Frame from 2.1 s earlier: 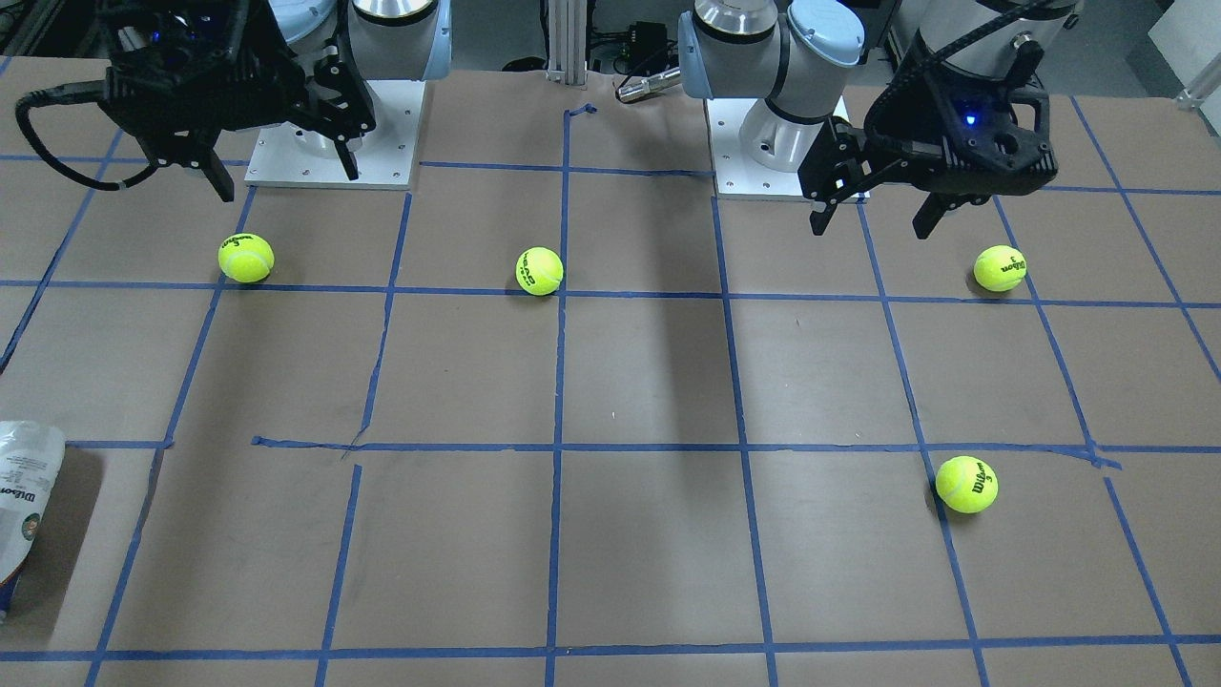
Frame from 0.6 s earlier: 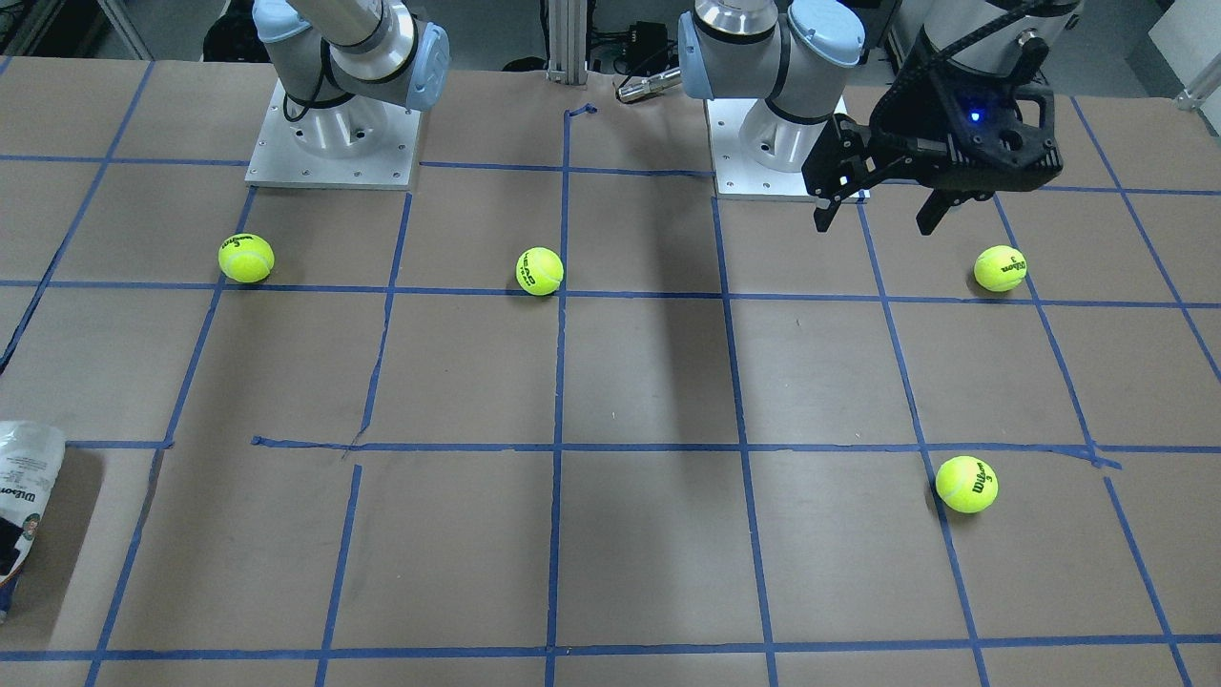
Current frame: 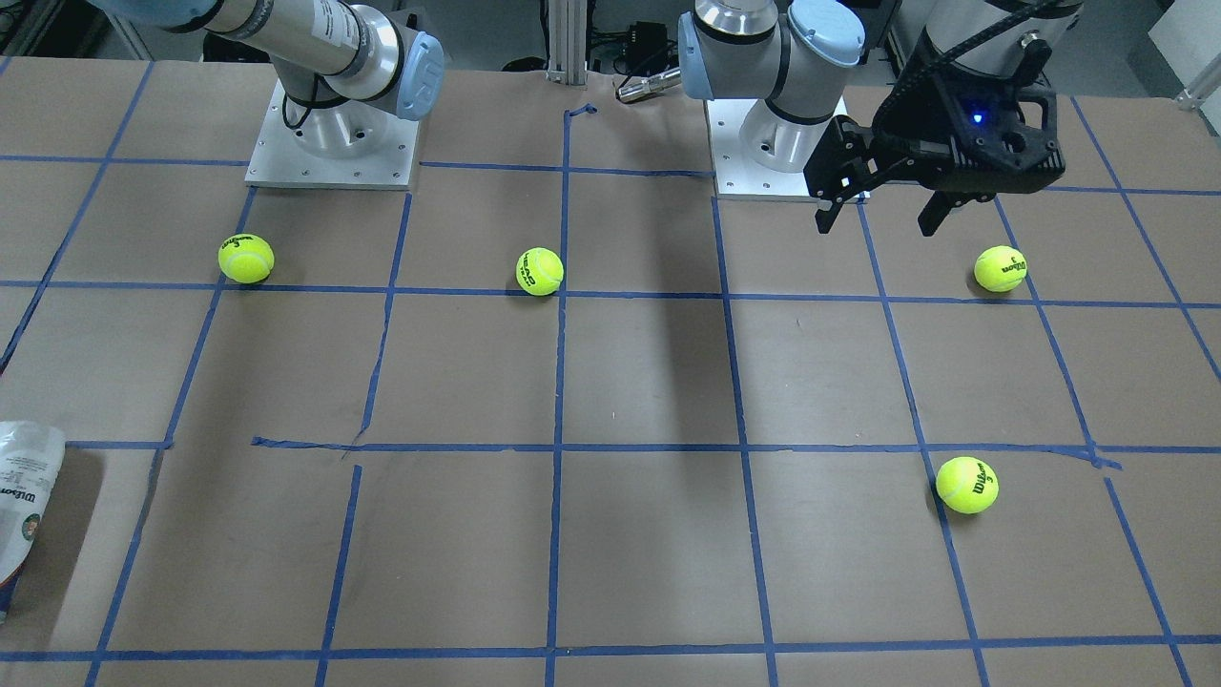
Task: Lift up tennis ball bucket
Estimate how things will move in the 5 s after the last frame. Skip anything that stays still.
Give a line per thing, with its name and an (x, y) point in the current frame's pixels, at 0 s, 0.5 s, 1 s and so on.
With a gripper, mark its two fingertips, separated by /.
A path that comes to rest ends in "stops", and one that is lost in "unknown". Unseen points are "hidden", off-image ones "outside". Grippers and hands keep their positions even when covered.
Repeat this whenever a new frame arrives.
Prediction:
white and blue tennis ball can: (6, 511) (5, 511) (4, 510) (134, 496) (301, 478) (467, 460) (539, 470) (592, 477) (607, 475) (621, 474) (624, 473)
robot's left gripper: (920, 228)/(825, 227) (921, 228)/(826, 227) (922, 228)/(827, 227) (923, 228)/(828, 227) (933, 225)/(838, 224) (993, 222)/(900, 226) (1023, 219)/(930, 224) (1021, 218)/(929, 223) (1021, 219)/(928, 224) (999, 254)/(911, 257) (905, 355)/(836, 358)
robot's right gripper: outside outside outside outside (332, 481)/(271, 532) (554, 436)/(541, 494) (637, 434)/(642, 487) (668, 423)/(679, 478) (665, 417)/(660, 491) (535, 331)/(451, 393) (364, 226)/(242, 244)

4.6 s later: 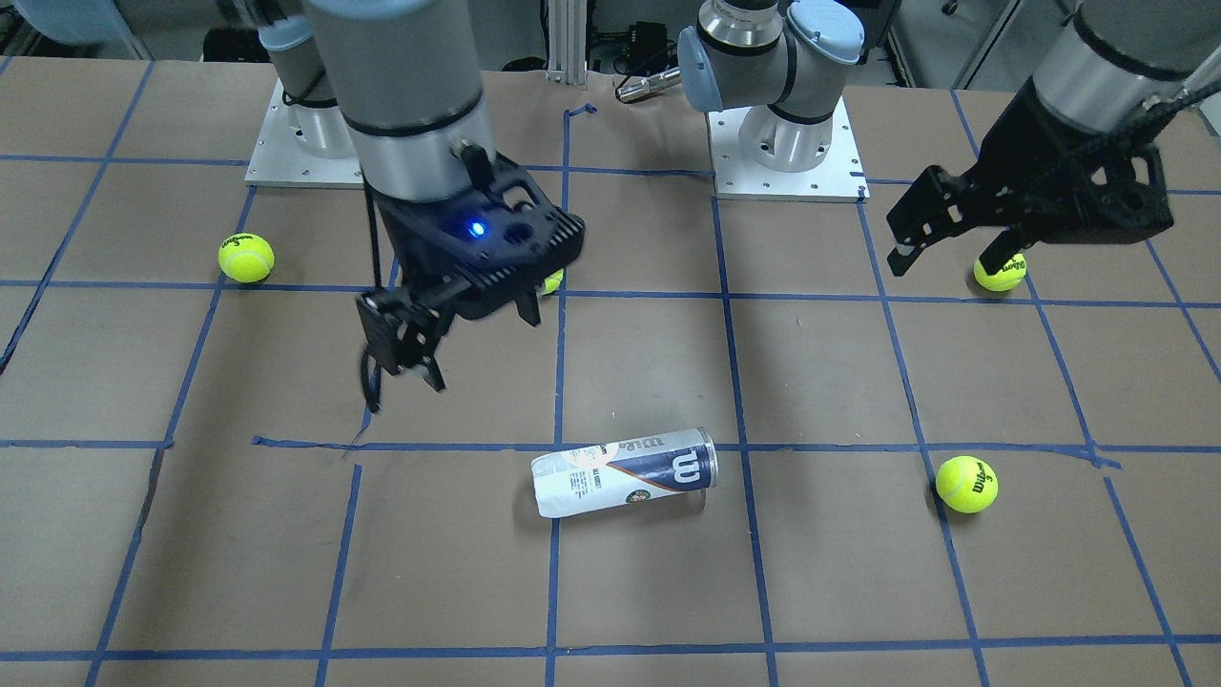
white and blue tennis ball can: (624, 473) (624, 473) (624, 473) (624, 473) (624, 473) (624, 473) (624, 473) (654, 492) (688, 512) (721, 533) (720, 526)
robot's left gripper: (983, 268)/(899, 271) (889, 368)/(823, 371) (828, 420)/(773, 424) (773, 449)/(726, 453) (735, 450)/(692, 453) (715, 454)/(671, 457) (692, 457)/(650, 456) (668, 459)/(647, 460) (691, 501)/(685, 503) (733, 538)/(730, 539) (766, 526)/(761, 526)
robot's right gripper: (507, 306)/(414, 362) (341, 221)/(215, 232) (305, 224)/(183, 223) (321, 235)/(202, 240) (306, 237)/(185, 243) (280, 238)/(158, 242) stops

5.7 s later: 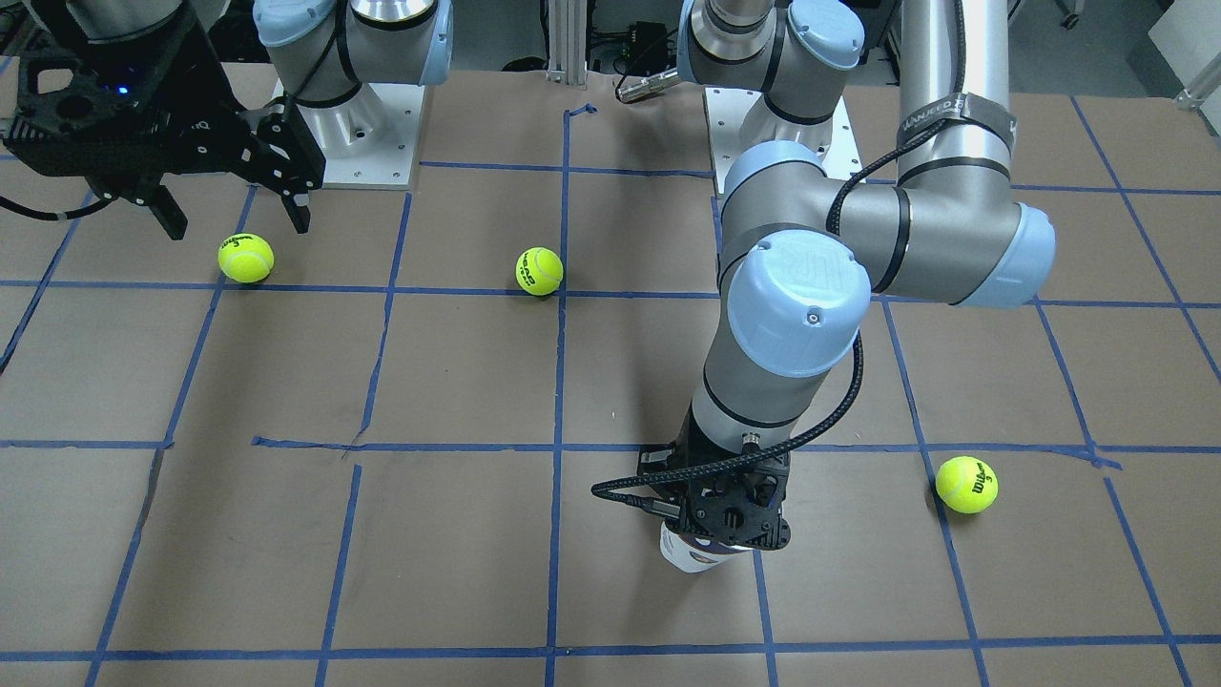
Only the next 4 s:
robot's left gripper: (698, 518)/(692, 517) (678, 514)/(673, 513) (687, 509)/(644, 502) (722, 471)/(629, 458) (822, 412)/(718, 406) (926, 333)/(824, 334) (921, 284)/(826, 288) (907, 272)/(813, 274) (902, 269)/(810, 271)

